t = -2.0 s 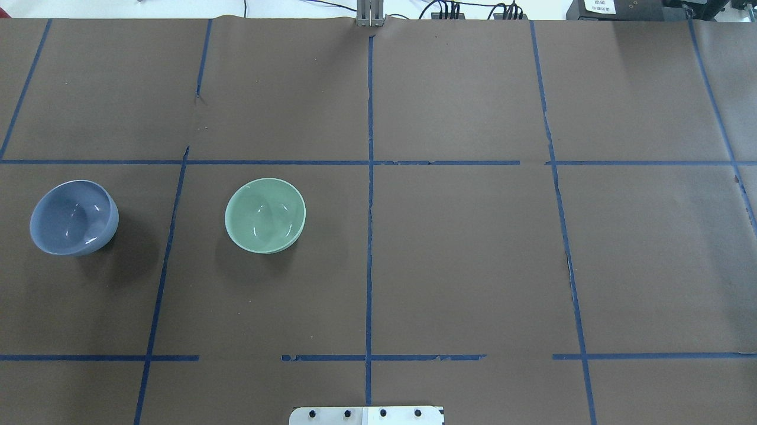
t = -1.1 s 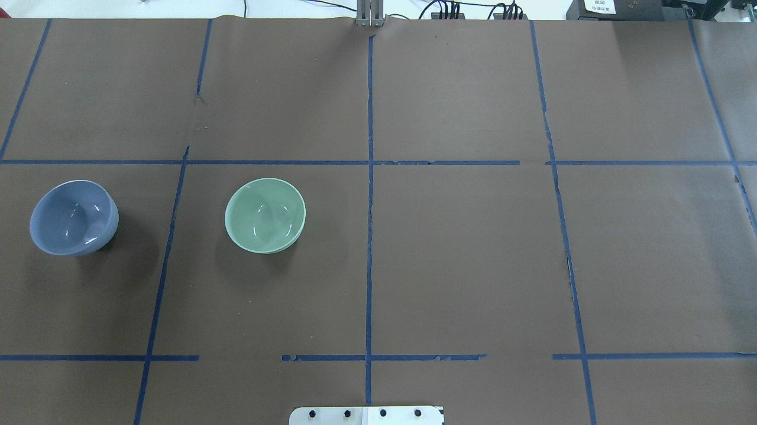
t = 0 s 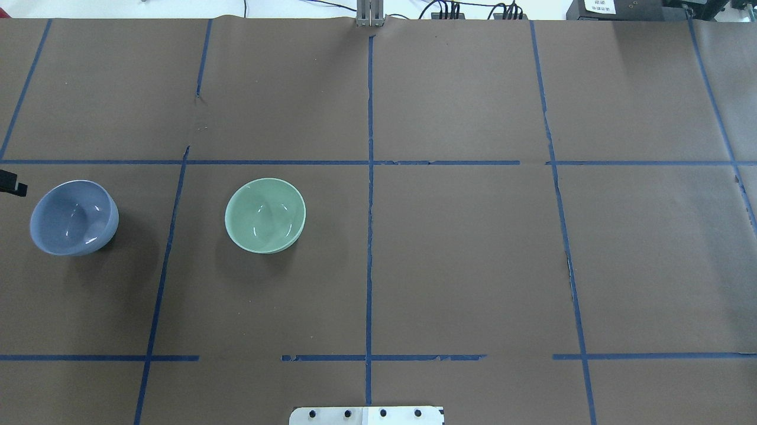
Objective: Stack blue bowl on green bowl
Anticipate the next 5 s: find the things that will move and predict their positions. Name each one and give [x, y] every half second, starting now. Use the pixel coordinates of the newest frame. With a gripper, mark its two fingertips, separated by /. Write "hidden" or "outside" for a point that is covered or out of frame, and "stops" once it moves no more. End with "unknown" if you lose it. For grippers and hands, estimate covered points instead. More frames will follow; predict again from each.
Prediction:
blue bowl: [74, 218] [75, 219] [75, 220] [58, 209] [33, 194] [39, 154] [142, 163] [217, 174] [245, 185] [255, 196] [259, 202]
robot's left gripper: outside/[26, 191] [26, 217]/[66, 216] [46, 220]/[58, 219] [36, 226]/[37, 226] outside outside [111, 175]/[114, 175] [184, 189]/[187, 188] [214, 200]/[217, 199] [222, 210]/[224, 209] [219, 212]/[227, 210]

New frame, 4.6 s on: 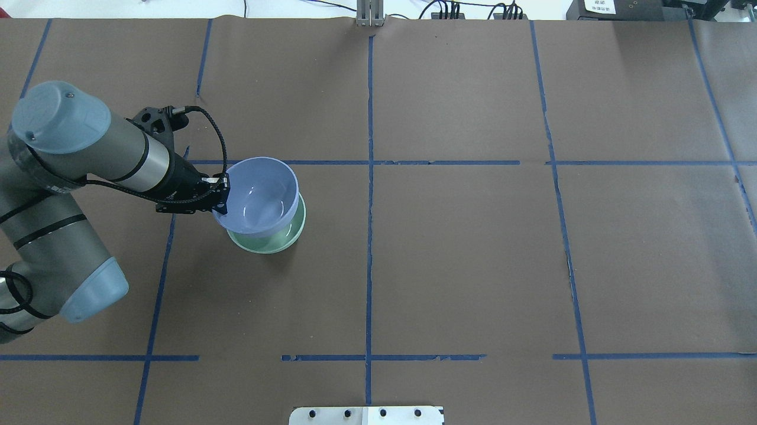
blue bowl: [257, 197] [259, 203] [262, 209] stops
robot's left gripper: [222, 210]/[224, 209] [216, 213]/[229, 209] [201, 211]/[241, 200] [151, 160]/[198, 160] [34, 108]/[82, 122] outside outside outside stops

